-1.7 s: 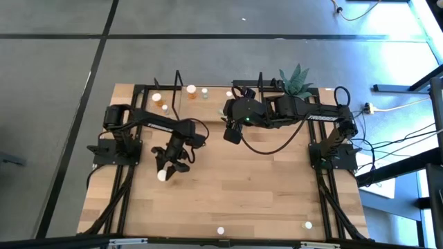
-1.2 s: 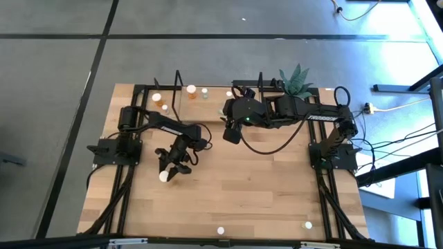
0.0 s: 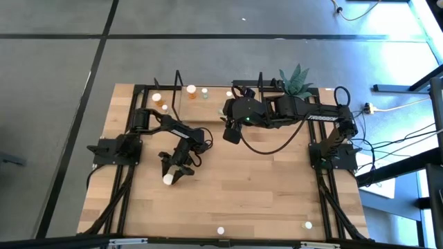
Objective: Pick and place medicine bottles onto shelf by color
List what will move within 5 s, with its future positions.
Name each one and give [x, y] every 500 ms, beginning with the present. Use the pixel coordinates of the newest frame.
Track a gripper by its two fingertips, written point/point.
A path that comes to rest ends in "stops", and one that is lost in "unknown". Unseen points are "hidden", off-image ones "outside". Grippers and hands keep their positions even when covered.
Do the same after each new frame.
robot's left gripper: [164, 178]/[172, 184] [169, 170]/[176, 178] [170, 158]/[177, 168] [164, 151]/[172, 162] [160, 151]/[167, 163] [160, 161]/[165, 174] [162, 168]/[164, 182] [169, 176]/[166, 190] [169, 175]/[166, 189] [170, 171]/[168, 185] [170, 171]/[169, 185]
robot's right gripper: [221, 118]/[225, 107] [221, 118]/[225, 107] [221, 118]/[225, 106] [221, 117]/[225, 106] [221, 117]/[225, 106] [222, 154]/[219, 142] [224, 158]/[220, 147] stops

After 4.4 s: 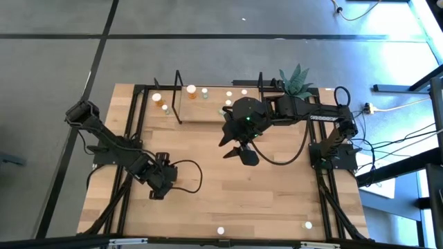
robot's left gripper: [170, 172]/[168, 185] [170, 171]/[169, 185] [169, 172]/[169, 185] [170, 171]/[170, 185] [170, 173]/[170, 184] [172, 175]/[172, 184] [181, 146]/[182, 155] [183, 111]/[187, 118] [190, 99]/[194, 105] stops
robot's right gripper: [224, 158]/[220, 147] [224, 158]/[220, 147] [224, 158]/[220, 147] [224, 158]/[220, 147] [224, 158]/[220, 147] [224, 158]/[220, 147] [222, 152]/[219, 141] [219, 133]/[220, 121] stops

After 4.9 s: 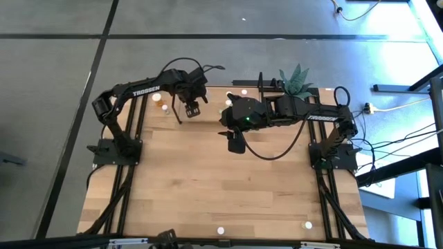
robot's left gripper: [192, 99]/[195, 106] [191, 102]/[192, 109] [191, 99]/[192, 106] [190, 99]/[192, 106] [191, 98]/[194, 105] [191, 97]/[193, 104] [191, 99]/[193, 106] [189, 95]/[192, 107] [197, 88]/[202, 101] [219, 103]/[215, 117] [223, 110]/[218, 124]

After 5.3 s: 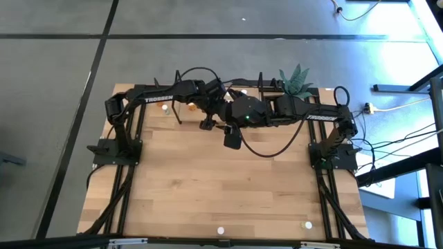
robot's left gripper: [222, 110]/[218, 124] [222, 110]/[218, 123] [230, 111]/[226, 125] [229, 111]/[226, 124] [232, 108]/[229, 121] [231, 110]/[229, 123] [230, 110]/[228, 122] [230, 111]/[228, 121] stops
robot's right gripper: [217, 126]/[219, 115] [231, 133]/[236, 123] [237, 131]/[241, 121] stops

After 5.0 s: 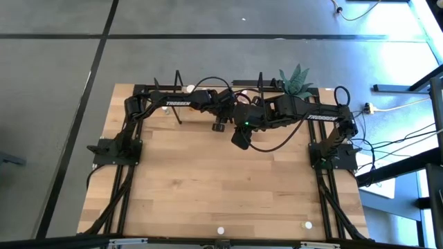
robot's left gripper: [229, 114]/[228, 119] [229, 114]/[228, 119] [229, 114]/[229, 118] [229, 114]/[229, 118] [229, 114]/[228, 119] [229, 112]/[227, 120] [228, 112]/[226, 120] [227, 115]/[226, 120] [225, 120]/[225, 124] [220, 119]/[220, 123] [214, 120]/[215, 124]

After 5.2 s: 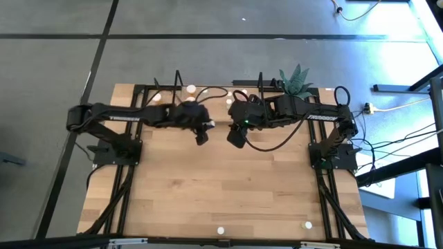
small green bottle with white cap: [210, 124] [212, 131] [210, 133] [208, 135] [206, 138] [206, 138] [206, 136] [203, 136] [199, 134] stops
robot's left gripper: [213, 122]/[214, 126] [215, 129]/[216, 133] [209, 133]/[210, 138] [207, 133]/[208, 137] [208, 136]/[209, 140] [208, 136]/[209, 140] [208, 133]/[209, 138] [206, 135]/[206, 140] [200, 131]/[199, 136] stops
robot's right gripper: [229, 126]/[235, 116] [228, 125]/[233, 116] [228, 125]/[233, 116] [228, 125]/[233, 116] [228, 125]/[233, 116] [222, 125]/[227, 115] [222, 147]/[221, 135] [216, 152]/[216, 141] [198, 142]/[201, 132] stops

